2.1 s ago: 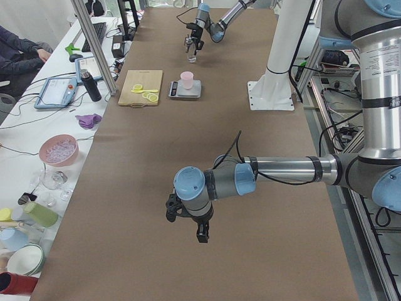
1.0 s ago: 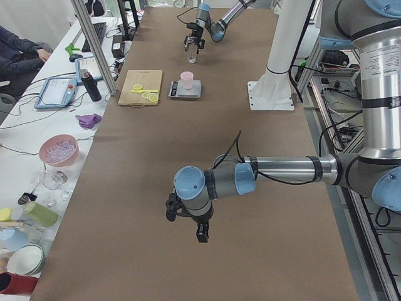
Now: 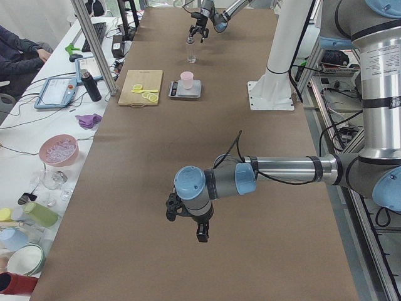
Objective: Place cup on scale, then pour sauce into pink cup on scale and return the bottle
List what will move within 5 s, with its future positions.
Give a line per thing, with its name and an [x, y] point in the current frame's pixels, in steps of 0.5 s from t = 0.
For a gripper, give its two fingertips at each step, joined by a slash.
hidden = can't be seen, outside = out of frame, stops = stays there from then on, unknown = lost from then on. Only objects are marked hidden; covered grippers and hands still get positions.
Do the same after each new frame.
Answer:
robot's left gripper: [206, 237]/[208, 212] [206, 236]/[208, 212] [206, 237]/[208, 213] [206, 237]/[208, 213] [207, 238]/[209, 214] [208, 240]/[209, 215] [207, 240]/[208, 216] [203, 239]/[206, 215] [200, 244]/[203, 219] [196, 242]/[200, 218] [196, 241]/[200, 217]
robot's right gripper: [202, 44]/[193, 41] [199, 33]/[192, 30] [195, 24]/[190, 20] [188, 21]/[186, 16] [183, 17]/[183, 12] [184, 14]/[185, 8] [192, 15]/[194, 9] [196, 16]/[199, 9] stops

